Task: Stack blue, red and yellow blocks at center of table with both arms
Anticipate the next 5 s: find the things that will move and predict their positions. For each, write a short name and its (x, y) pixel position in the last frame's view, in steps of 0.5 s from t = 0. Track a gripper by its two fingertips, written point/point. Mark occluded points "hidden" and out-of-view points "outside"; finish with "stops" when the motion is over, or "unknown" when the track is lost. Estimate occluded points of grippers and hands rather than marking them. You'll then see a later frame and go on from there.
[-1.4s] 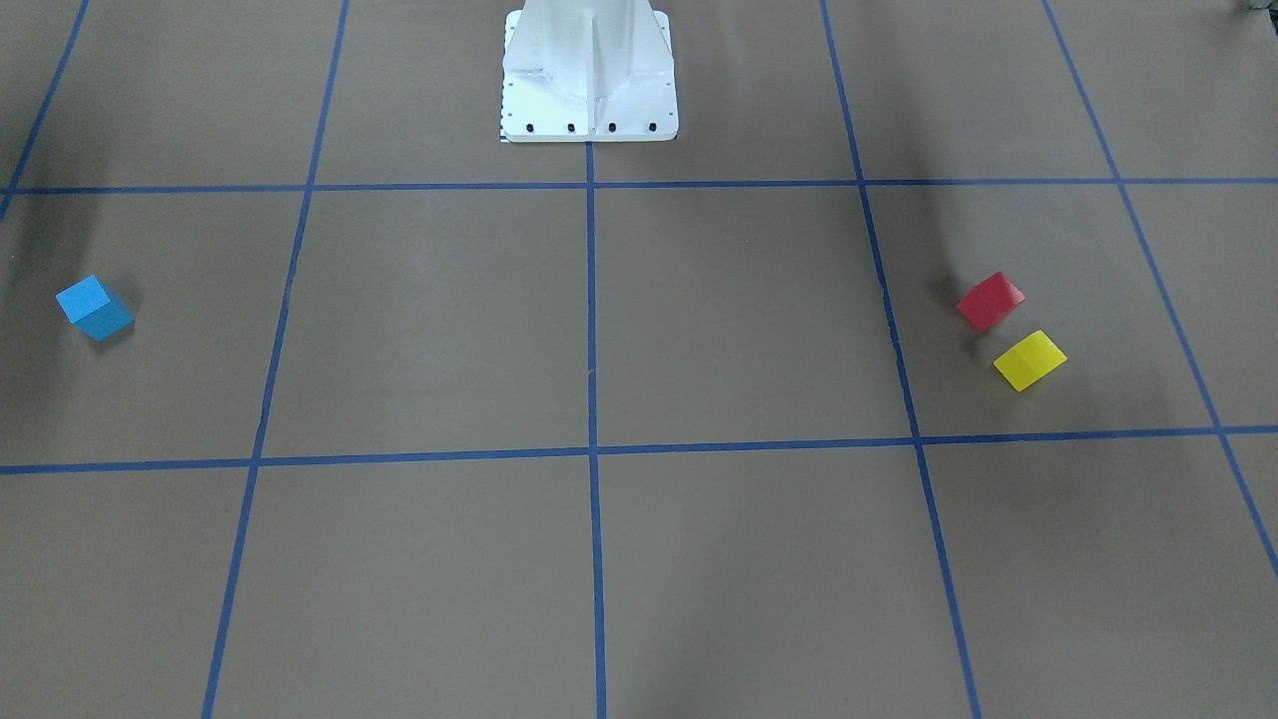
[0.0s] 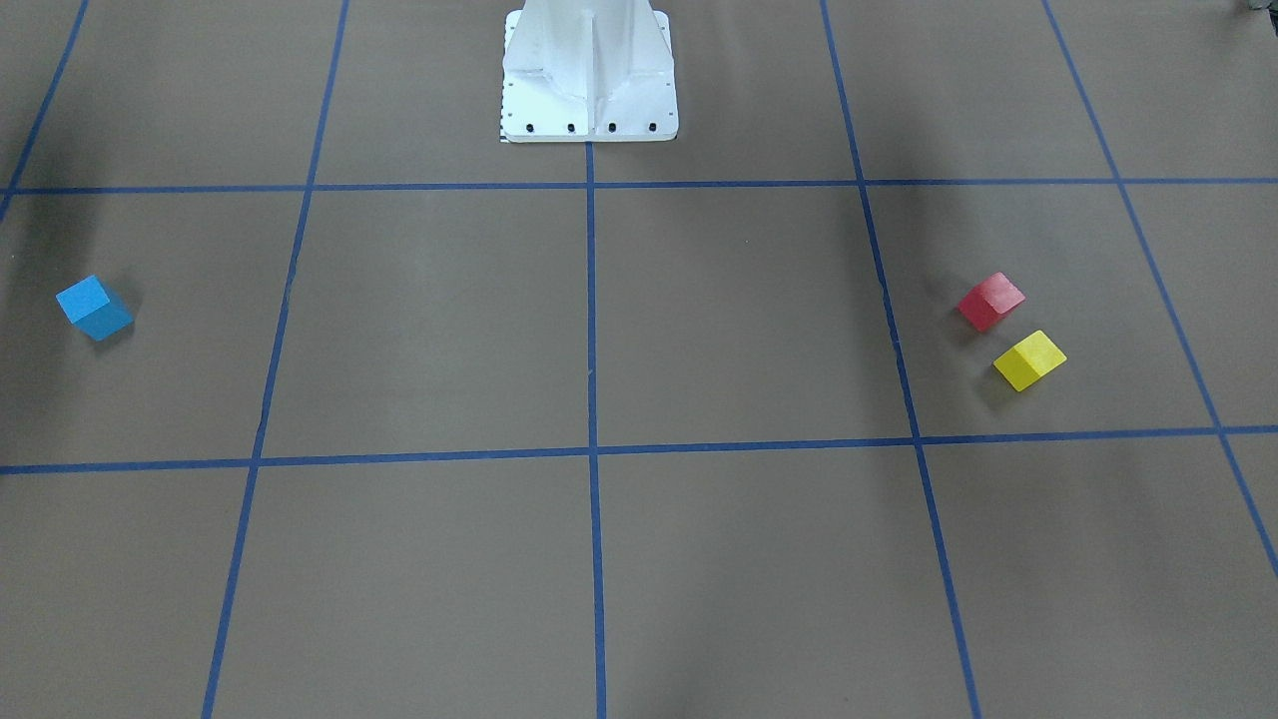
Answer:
blue block: (94, 308) (94, 308) (94, 308) (94, 308) (94, 308) (132, 326) (178, 349) (224, 372) (332, 377) (461, 376) (589, 375)
robot's right gripper: outside outside (29, 292)/outside (103, 274)/(39, 316) (119, 277)/(57, 316) (133, 282)/(75, 318) (150, 309)/(116, 331) (235, 354)/(199, 375) (424, 362)/(385, 377) (585, 361)/(546, 368) (620, 358)/(581, 362)

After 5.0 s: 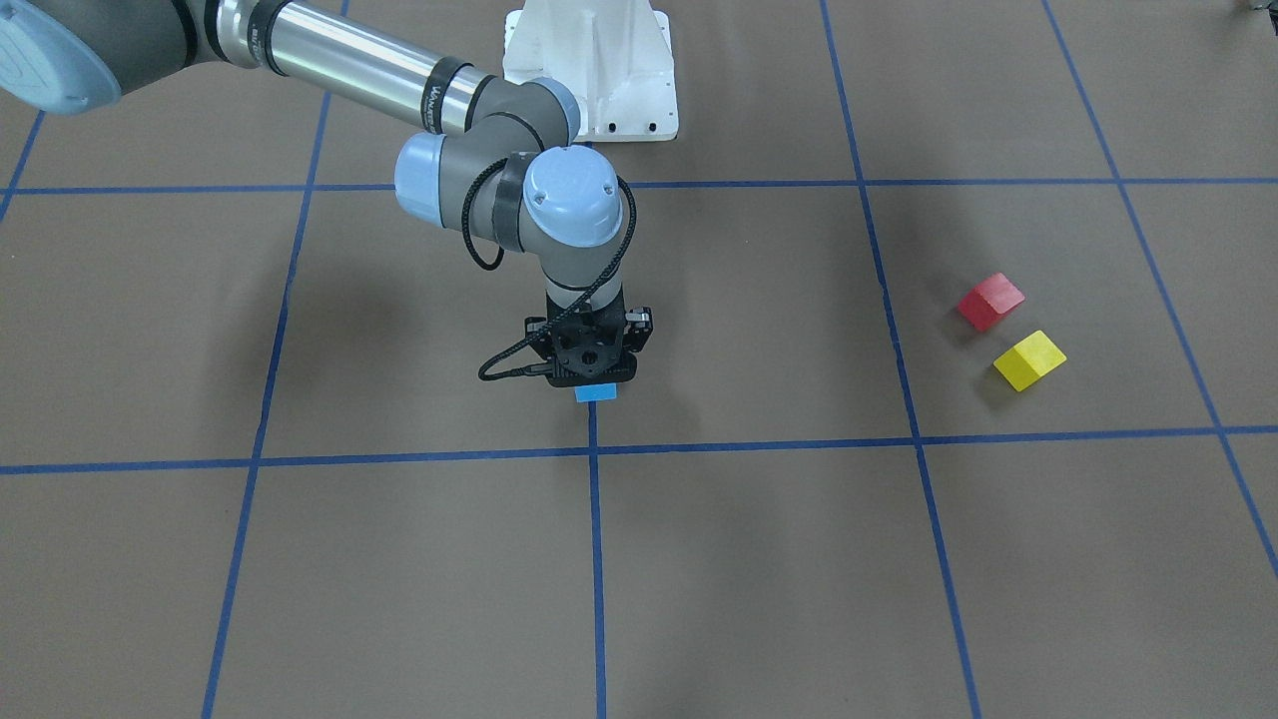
robot's left gripper: outside outside outside outside (1276, 322)/(1192, 296) (1139, 329)/(1065, 314) (1062, 314)/(995, 310) (1040, 299)/(979, 304) (1037, 290)/(978, 301) (1026, 290)/(969, 303) (1013, 302)/(958, 313)
robot's right gripper: (620, 358)/(581, 362) (618, 362)/(574, 367) (628, 370)/(557, 378) (504, 448)/(418, 470) (178, 519)/(72, 562) outside outside outside outside stops

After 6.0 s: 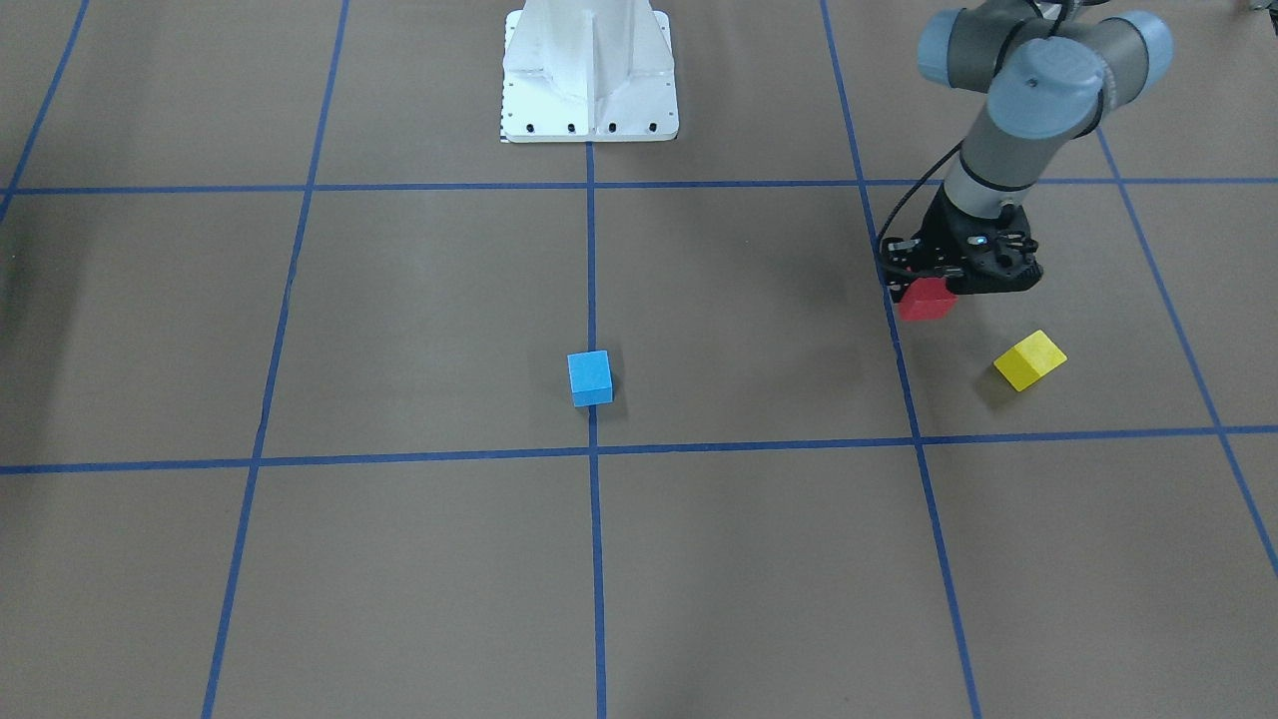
red block: (925, 296) (804, 318) (684, 340) (589, 357) hidden hidden hidden (589, 357) stops
robot's left gripper: (940, 297)/(900, 299) (793, 318)/(749, 318) (668, 350)/(622, 350) (610, 369)/(566, 369) (609, 375)/(566, 374) (605, 365)/(563, 364) (603, 362)/(561, 362) (609, 363)/(567, 366) (613, 361)/(564, 366) (617, 359)/(552, 364) (731, 335)/(653, 330)

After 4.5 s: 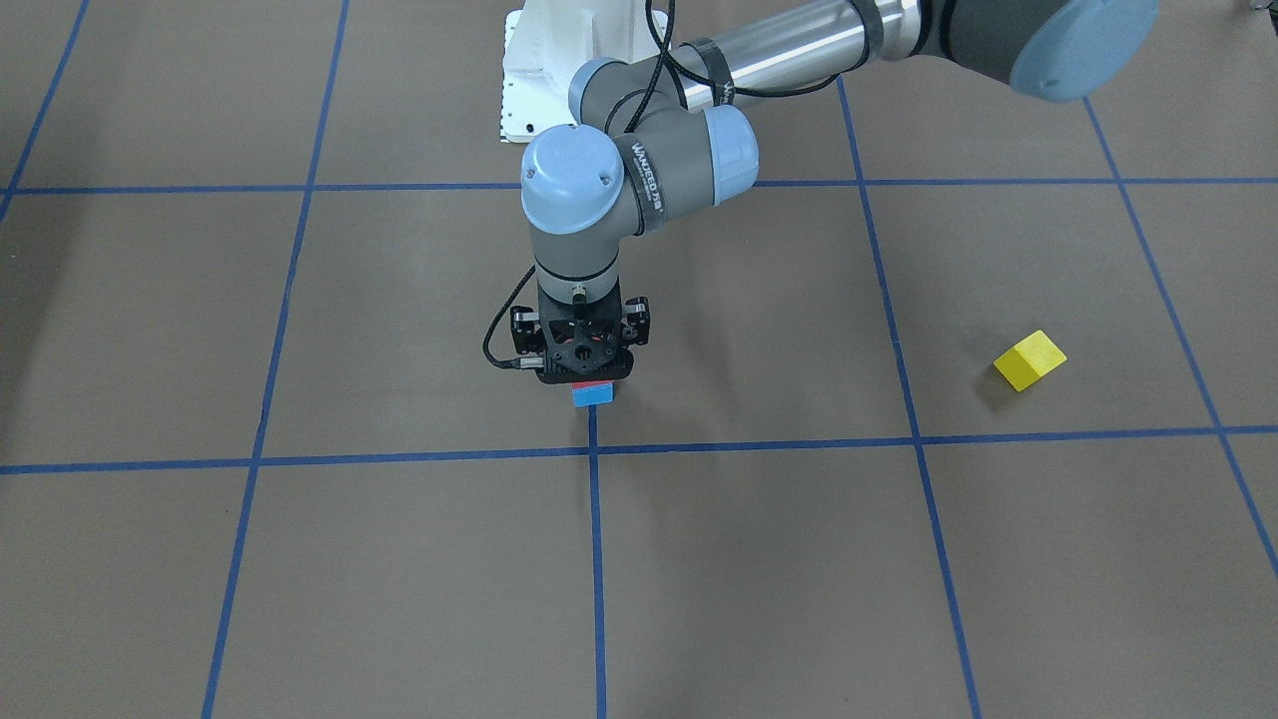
yellow block: (1030, 359) (1030, 359) (1030, 359) (1030, 359) (1030, 359) (1030, 359) (1030, 359) (1030, 359) (1019, 357) (946, 359) (840, 366)
robot's left gripper: (616, 360)/(552, 365) (715, 337)/(636, 334) (940, 330)/(861, 310) (1086, 335)/(1011, 300) (1104, 360)/(1040, 316) (1094, 378)/(1033, 332) (1057, 379)/(1002, 332) (1050, 389)/(998, 343) (1031, 381)/(1001, 355) (990, 381)/(954, 361) (883, 394)/(843, 385)

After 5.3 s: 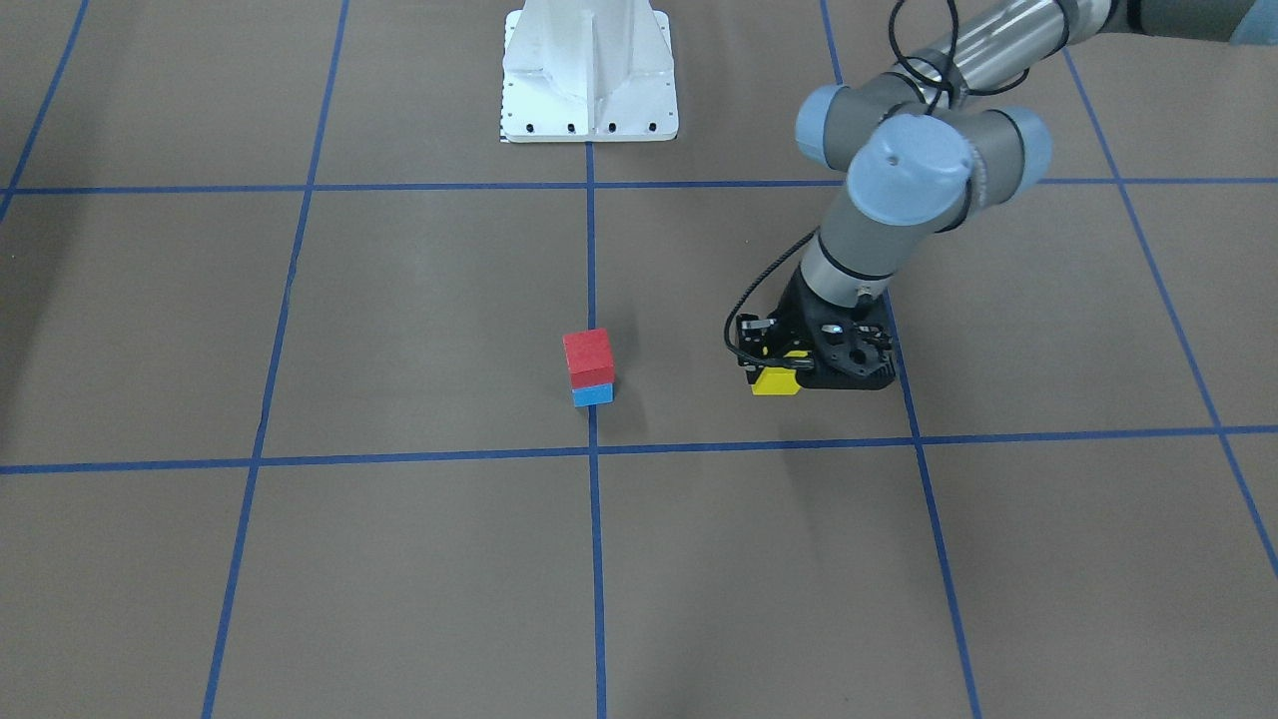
yellow block: (777, 369) (709, 355) (641, 341) (587, 330) hidden hidden hidden hidden hidden hidden hidden
robot's left gripper: (799, 383)/(757, 381) (678, 333)/(634, 337) (607, 329)/(562, 336) (611, 342)/(566, 349) stops

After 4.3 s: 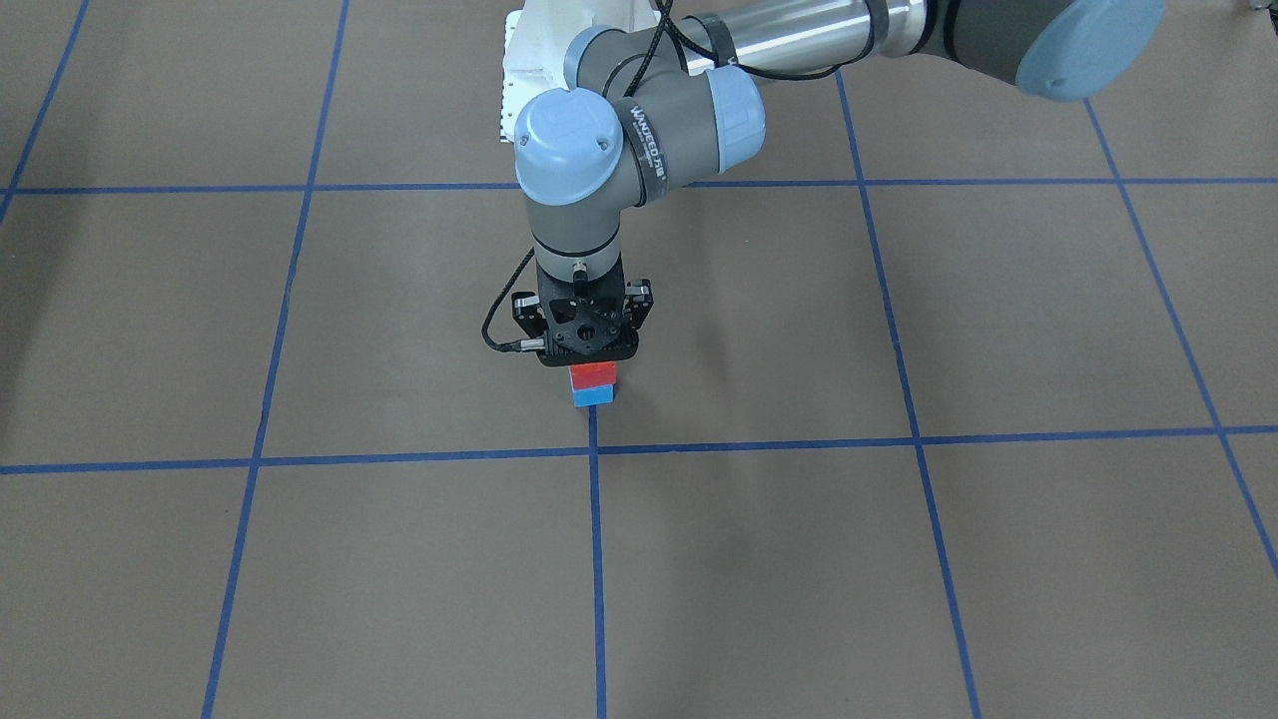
robot's left gripper: (609, 346)/(565, 351) (609, 347)/(566, 350) (612, 348)/(564, 351) (625, 342)/(548, 347) (695, 307)/(612, 304) (982, 272)/(893, 257) outside/(1201, 254) outside outside outside outside

